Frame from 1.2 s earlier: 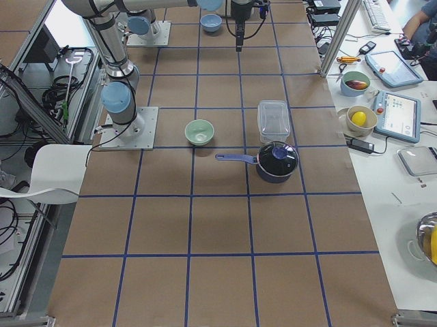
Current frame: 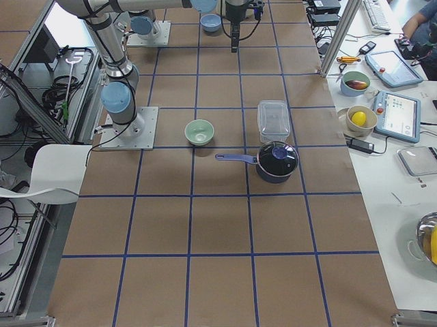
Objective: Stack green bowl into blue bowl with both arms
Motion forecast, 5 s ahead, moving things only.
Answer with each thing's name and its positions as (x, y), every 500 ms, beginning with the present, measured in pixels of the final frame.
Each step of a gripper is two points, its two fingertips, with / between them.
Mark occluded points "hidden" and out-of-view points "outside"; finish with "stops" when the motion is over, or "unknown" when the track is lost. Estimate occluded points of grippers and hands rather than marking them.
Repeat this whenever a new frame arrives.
blue bowl: (211, 23) (211, 23) (212, 23) (214, 21) (219, 27) (223, 45) (227, 64) (228, 66) (228, 66) (229, 67) hidden
green bowl: (199, 132) (199, 132) (199, 132) (199, 132) (199, 132) (199, 132) (199, 132) (199, 132) (199, 132) (199, 132) (211, 113)
left gripper: outside outside (213, 30)/(213, 28) (213, 29)/(213, 27) (220, 34)/(220, 32) (226, 51)/(226, 49) (228, 62)/(228, 59) outside outside outside outside
right gripper: (234, 53)/(234, 49) (234, 53)/(234, 49) (234, 54)/(234, 50) (235, 56)/(235, 52) (238, 69)/(238, 64) (238, 88)/(239, 83) (231, 111)/(236, 106) (220, 125)/(223, 120) (209, 139)/(210, 133) (202, 146)/(202, 141) (212, 126)/(213, 123)

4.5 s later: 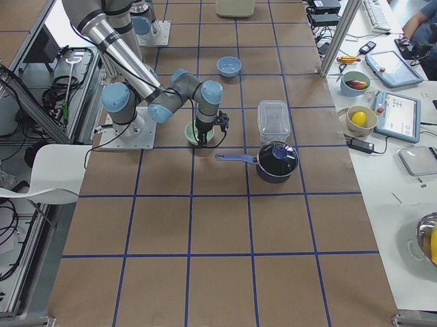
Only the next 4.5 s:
green bowl: (199, 132) (212, 111) (225, 90) (233, 72) (231, 68) (230, 64) stops
right gripper: (201, 146)/(202, 142) (213, 125)/(213, 121) (224, 104)/(224, 101) (229, 82)/(230, 80) (228, 77)/(229, 74) (227, 73)/(228, 70) (229, 70)/(230, 67) (233, 65)/(234, 61) (237, 54)/(239, 50) (236, 49)/(238, 46)

